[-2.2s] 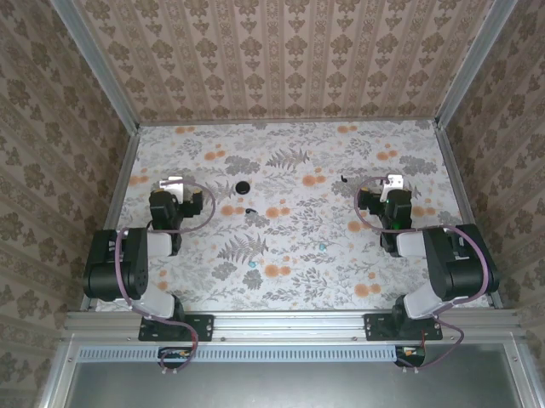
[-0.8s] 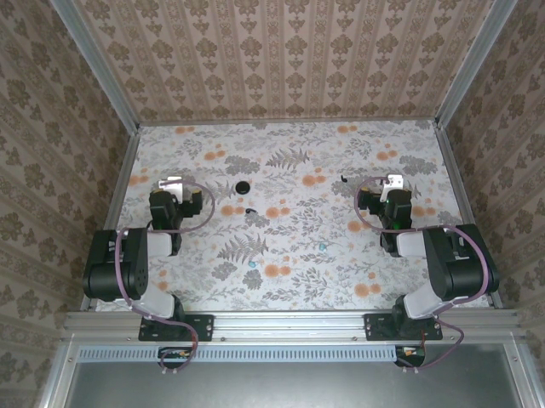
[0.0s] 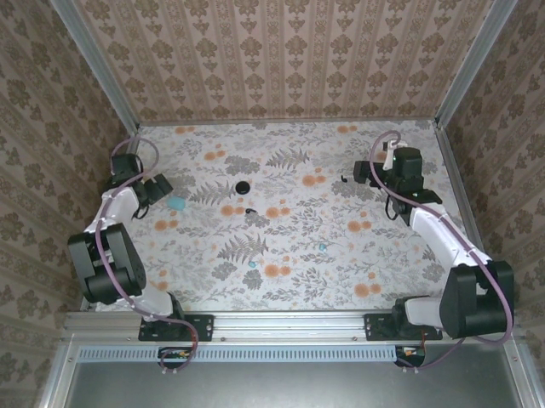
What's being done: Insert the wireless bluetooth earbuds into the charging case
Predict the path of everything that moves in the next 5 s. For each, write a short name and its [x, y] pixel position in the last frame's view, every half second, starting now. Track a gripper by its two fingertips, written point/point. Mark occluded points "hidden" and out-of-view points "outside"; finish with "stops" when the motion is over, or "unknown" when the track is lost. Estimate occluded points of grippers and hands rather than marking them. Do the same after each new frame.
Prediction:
light blue charging case: [176, 203] [176, 203] [177, 204] [182, 206] [254, 213] [283, 234] [283, 233] hidden hidden hidden [283, 218]
robot's left gripper: [139, 206]/[163, 189] [160, 210]/[180, 195] [169, 210]/[182, 200] [179, 208]/[189, 202] [257, 217]/[269, 215] [274, 233]/[294, 232] [223, 190]/[249, 184] [198, 195]/[222, 187] [199, 199]/[223, 195] [205, 192]/[227, 195] [217, 184]/[234, 199]
robot's right gripper: [360, 165]/[390, 167] [328, 186]/[356, 185] [323, 194]/[351, 192] [319, 192]/[347, 192] [322, 209]/[348, 208] [325, 238]/[351, 237] [290, 238]/[317, 233] [275, 240]/[298, 234] [281, 241]/[295, 236] [279, 240]/[287, 236] [284, 229]/[291, 223]

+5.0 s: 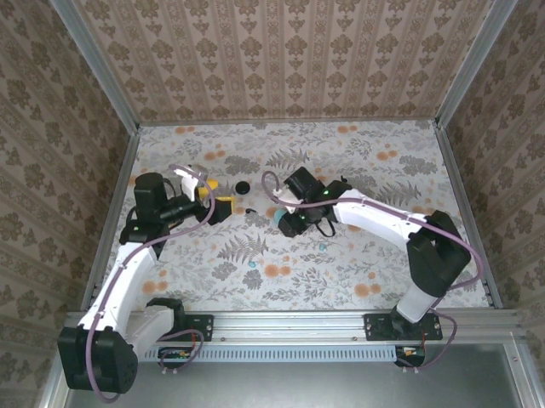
light blue charging case: [283, 218] [283, 219] [283, 220] [283, 219] [283, 220] [283, 218] [282, 208] [277, 194] [276, 189] [274, 191] [273, 192]
robot's left gripper: [218, 184]/[234, 199] [250, 194]/[254, 223] [264, 204]/[265, 229] [277, 206]/[276, 232] [281, 207]/[279, 230] [283, 211]/[281, 227] [279, 204]/[279, 215] [274, 191]/[276, 200] [273, 187]/[274, 196] [271, 190]/[272, 199] [272, 193]/[272, 201]
robot's right gripper: [284, 229]/[291, 223] [284, 228]/[289, 220] [288, 230]/[291, 221] [288, 230]/[290, 220] [288, 231]/[290, 221] [287, 230]/[289, 220] [286, 220]/[293, 202] [286, 208]/[298, 191] [281, 203]/[290, 189] [277, 202]/[285, 189] [276, 202]/[280, 193]

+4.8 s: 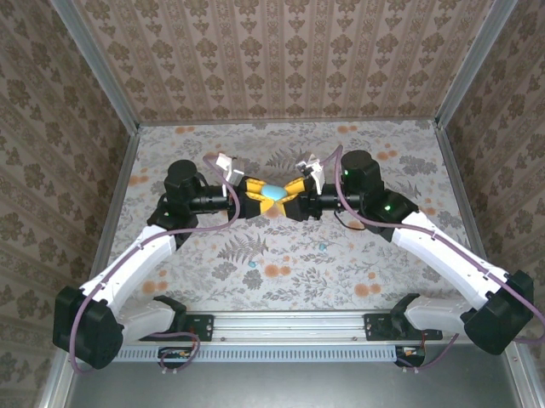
robot's left gripper: [272, 193]/[272, 201] [271, 191]/[271, 200] [271, 195]/[271, 204] [271, 197]/[271, 206] [271, 199]/[271, 208] [273, 200]/[273, 209] [273, 198]/[273, 207] [272, 197]/[273, 207] [272, 197]/[272, 206] [271, 198]/[271, 209] [273, 200]/[271, 216]
robot's right gripper: [277, 203]/[283, 192] [276, 200]/[279, 194] [278, 203]/[280, 197] [278, 205]/[281, 196] [280, 198]/[284, 190] [281, 190]/[285, 183] [281, 192]/[287, 182] [280, 191]/[288, 179] [280, 189]/[284, 183] [278, 190]/[279, 188] [279, 194]/[279, 193]

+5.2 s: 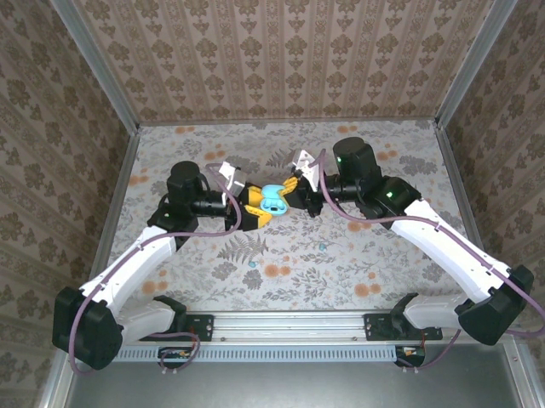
light blue charging case: [273, 200] [273, 200] [269, 196] [253, 196] [241, 195] [229, 195] [221, 193] [220, 191] [220, 191] [221, 190] [224, 187]
robot's left gripper: [272, 202]/[271, 216] [272, 204]/[271, 215] [267, 201]/[267, 211] [252, 202]/[254, 211] [240, 201]/[242, 210] [226, 199]/[230, 209] [219, 198]/[225, 208] [218, 196]/[224, 206] [217, 196]/[223, 206] [218, 195]/[223, 205] [220, 193]/[226, 202]
robot's right gripper: [279, 194]/[279, 192] [275, 200]/[281, 185] [282, 189]/[291, 173] [302, 178]/[317, 172] [297, 221]/[309, 219] [269, 246]/[281, 242] [248, 258]/[257, 252] [246, 263]/[252, 257] [249, 266]/[255, 259] [252, 265]/[255, 262] [270, 249]/[273, 248]

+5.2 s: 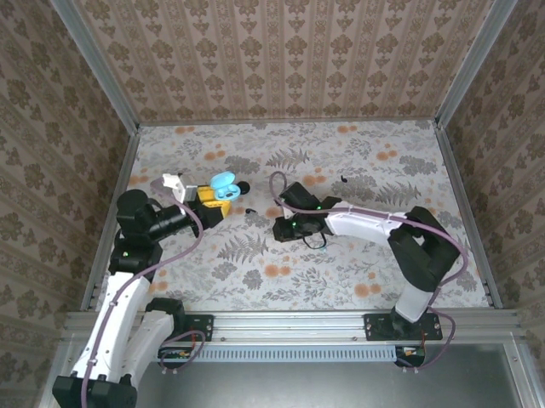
light blue charging case: [225, 186] [241, 185] [256, 184] [269, 183] stops
robot's left gripper: [223, 193]/[229, 202] [249, 195]/[254, 204] [263, 190]/[268, 199] [266, 187]/[271, 197] stops
robot's right gripper: [276, 235]/[279, 235] [286, 204]/[289, 205] [299, 196]/[302, 197] [288, 188]/[291, 189] [269, 186]/[272, 187] [264, 192]/[268, 192] [265, 189]/[268, 188] [264, 188]/[268, 188] [264, 189]/[269, 189] [265, 190]/[273, 189] [270, 190]/[280, 189]

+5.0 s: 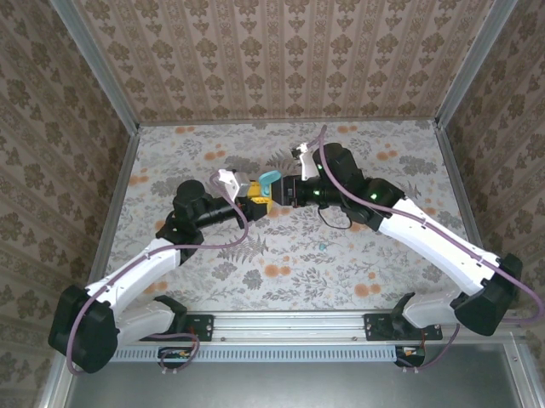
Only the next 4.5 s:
light blue charging case: [271, 184] [271, 185] [273, 189] [273, 194] [273, 195] stops
light blue earbud: [267, 190] [267, 192] [269, 196] [270, 201] [269, 201] stops
robot's left gripper: [268, 189]/[273, 199] [268, 190]/[273, 199] [270, 194]/[274, 203] [270, 199]/[275, 208] [270, 199]/[275, 209] [268, 203]/[272, 212] stops
robot's right gripper: [270, 190]/[280, 189] [306, 181]/[318, 180] [328, 217]/[340, 218] [331, 245]/[341, 246] [315, 246]/[323, 244] stops

